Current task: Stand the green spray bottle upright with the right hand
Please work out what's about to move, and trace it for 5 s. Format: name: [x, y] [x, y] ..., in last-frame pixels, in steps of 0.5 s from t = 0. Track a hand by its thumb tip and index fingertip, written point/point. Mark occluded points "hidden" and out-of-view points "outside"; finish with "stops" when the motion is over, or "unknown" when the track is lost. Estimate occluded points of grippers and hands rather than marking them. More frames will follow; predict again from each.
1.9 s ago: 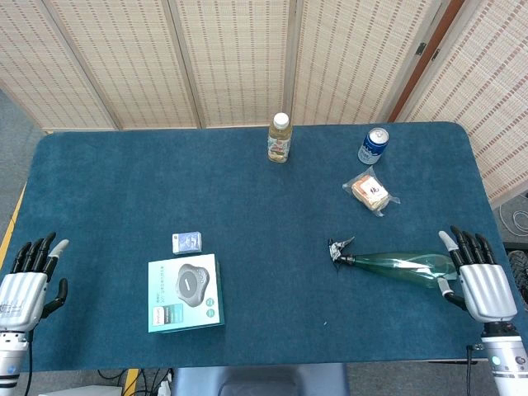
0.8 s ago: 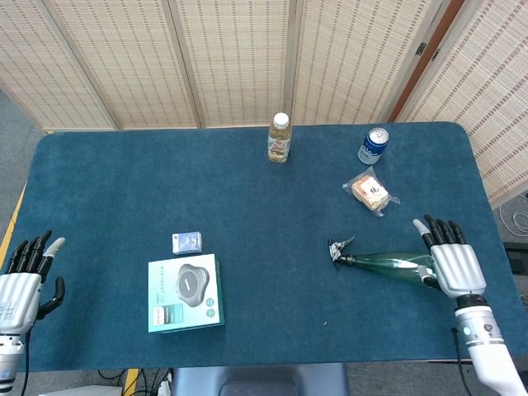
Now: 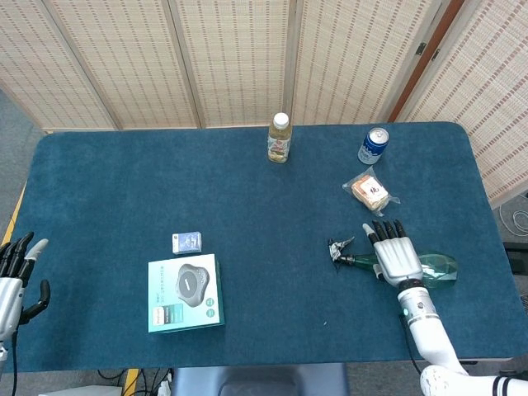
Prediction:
green spray bottle: [400, 266] [400, 266] [400, 266] [400, 266] [400, 265] [400, 262] [401, 263] [401, 264] [397, 262] [391, 253] [383, 239]
left robot hand: [45, 280]/[46, 240] [38, 285]/[39, 245] [31, 294]/[31, 253] [28, 296]/[29, 255] [32, 297]/[33, 257] [31, 298]/[31, 258] [31, 299]/[31, 259] [30, 299]/[31, 259] [26, 296]/[27, 256] [28, 293]/[29, 255] [34, 294]/[36, 255]
right robot hand: [375, 266]/[365, 224] [361, 271]/[348, 233] [356, 273]/[342, 238] [361, 274]/[348, 239] [362, 272]/[349, 238] [360, 271]/[347, 238] [358, 268]/[348, 240] [355, 266]/[346, 240] [348, 259]/[341, 235] [343, 248]/[335, 226] [341, 232]/[334, 207]

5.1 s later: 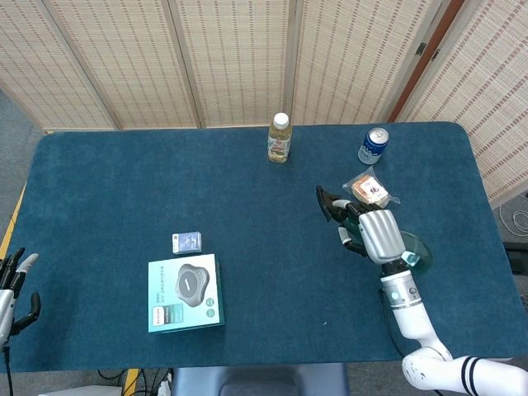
green spray bottle: [381, 236] [372, 231] [369, 235] [365, 240] [357, 245] [354, 248] [355, 253] [361, 255] [365, 252] stops
left robot hand: [35, 294]/[37, 255] [43, 294]/[46, 256] [40, 297]/[45, 259] [42, 297]/[46, 259] [41, 298]/[45, 260] [40, 299]/[44, 261] [43, 299]/[47, 261] [44, 299]/[49, 261] [47, 299]/[51, 260] stops
right robot hand: [341, 229]/[334, 203] [352, 227]/[351, 199] [360, 232]/[366, 204] [367, 235]/[369, 208] [361, 240]/[360, 214] [357, 246]/[355, 219] [354, 250]/[353, 228] [359, 253]/[358, 232] [364, 255]/[368, 227] [365, 253]/[370, 223] [373, 254]/[379, 222]

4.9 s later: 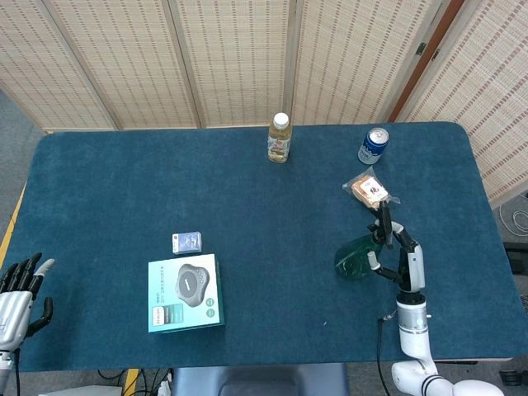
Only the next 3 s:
left robot hand: [49, 298]/[54, 260] [53, 296]/[58, 259] [55, 289]/[60, 250] [62, 280]/[68, 241] [71, 277]/[78, 239] stops
right robot hand: [371, 253]/[376, 222] [378, 256]/[388, 223] [398, 260]/[408, 225] [436, 270]/[441, 234] [467, 287]/[466, 250] [477, 297]/[474, 259] [474, 294]/[472, 256]

